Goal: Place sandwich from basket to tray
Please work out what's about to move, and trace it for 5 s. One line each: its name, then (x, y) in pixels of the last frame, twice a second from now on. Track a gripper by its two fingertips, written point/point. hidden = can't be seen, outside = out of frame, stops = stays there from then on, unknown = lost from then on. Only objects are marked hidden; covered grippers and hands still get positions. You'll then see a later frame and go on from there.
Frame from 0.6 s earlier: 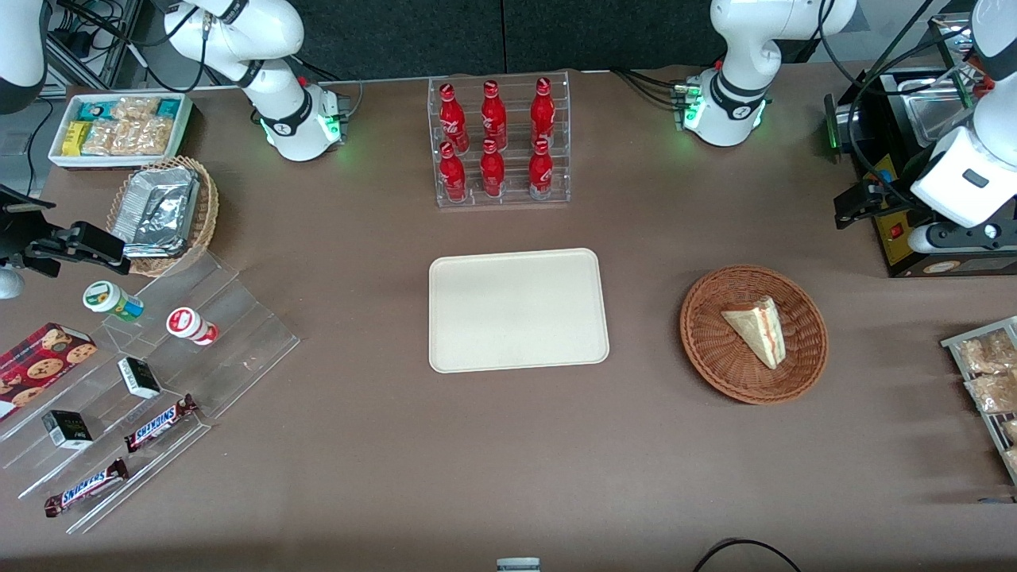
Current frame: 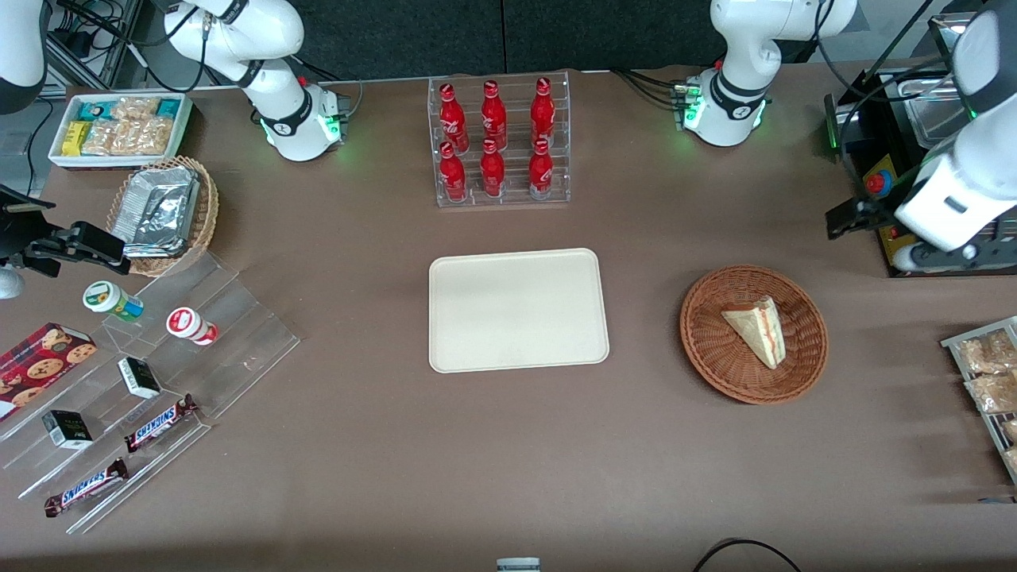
triangular sandwich: (758, 331) (758, 331) (758, 331) (758, 331) (758, 331) (748, 331) (715, 334) (650, 332) (571, 328) (521, 324) (520, 320)
gripper: (832, 234)/(894, 230) (796, 280)/(847, 269) (775, 305)/(815, 284) (758, 322)/(793, 298) (748, 321)/(777, 303) (749, 318)/(759, 312) (727, 319)/(734, 316) (635, 306)/(642, 304) (556, 307)/(563, 307) (515, 301)/(522, 301) (520, 301)/(527, 301)

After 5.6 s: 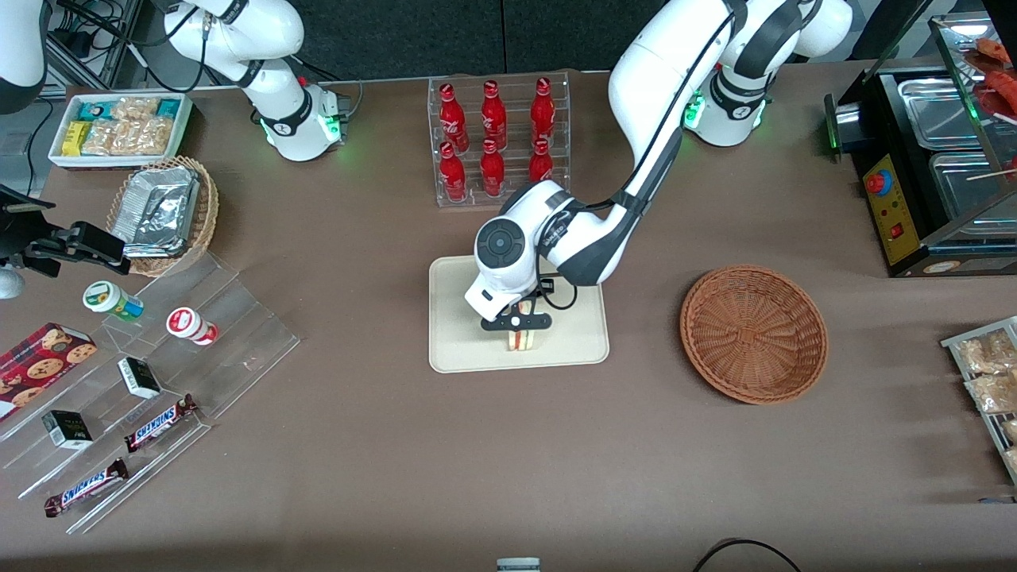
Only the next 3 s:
gripper: (520, 298)/(527, 298) (517, 299)/(532, 298) (502, 301)/(544, 299) (532, 319)/(578, 316) (632, 339)/(684, 334) (730, 327)/(783, 324) (768, 294)/(823, 290)

